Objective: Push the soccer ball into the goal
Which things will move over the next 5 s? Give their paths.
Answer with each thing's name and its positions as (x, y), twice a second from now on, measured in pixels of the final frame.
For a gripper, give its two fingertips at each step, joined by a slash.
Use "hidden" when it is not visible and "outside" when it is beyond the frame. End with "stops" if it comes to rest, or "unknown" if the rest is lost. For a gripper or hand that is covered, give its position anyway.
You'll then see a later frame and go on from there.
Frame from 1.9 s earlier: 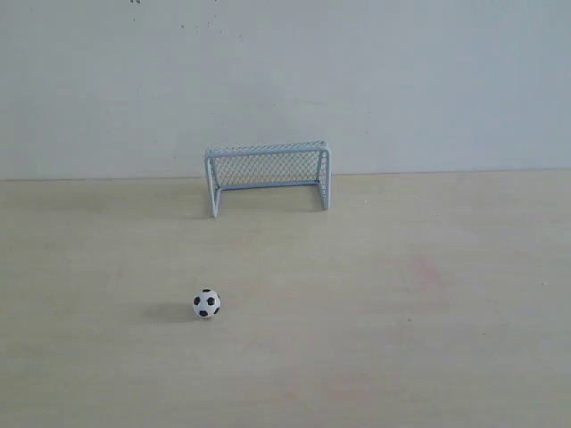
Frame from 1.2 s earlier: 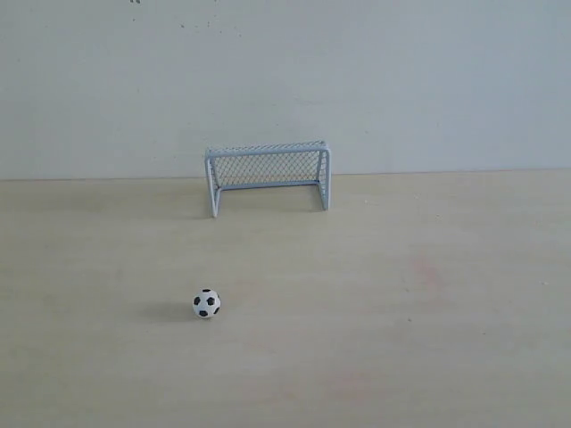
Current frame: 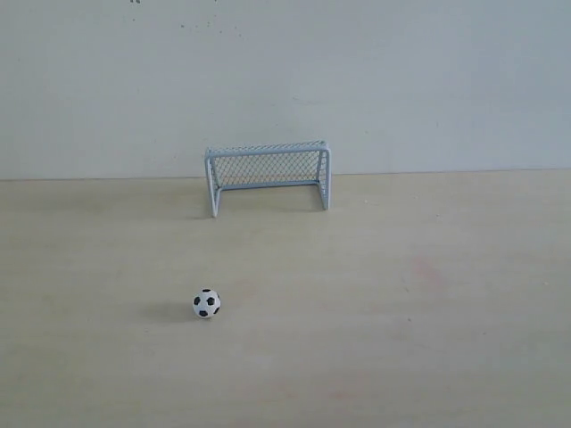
black and white soccer ball: (207, 304) (207, 304) (207, 304) (207, 304) (207, 304) (207, 304) (207, 304) (207, 304) (229, 278) (266, 234) (302, 191)
robot's left gripper: outside outside (105, 329)/(106, 333) (139, 343)/(139, 347) (173, 321)/(171, 326) (159, 317)/(156, 321) (157, 340)/(154, 343) (168, 337)/(165, 341) (188, 322)/(186, 325) (197, 322)/(195, 325) (207, 32)/(209, 36)

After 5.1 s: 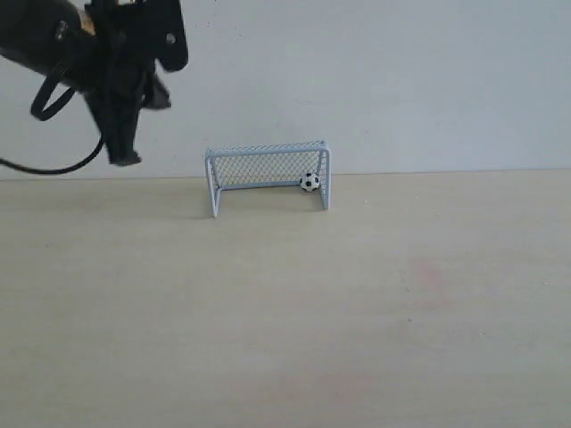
black and white soccer ball: (310, 182) (273, 188) (251, 195) (229, 201) (225, 206) stops
robot's left gripper: (171, 90)/(171, 94) outside outside outside outside outside outside outside outside outside outside

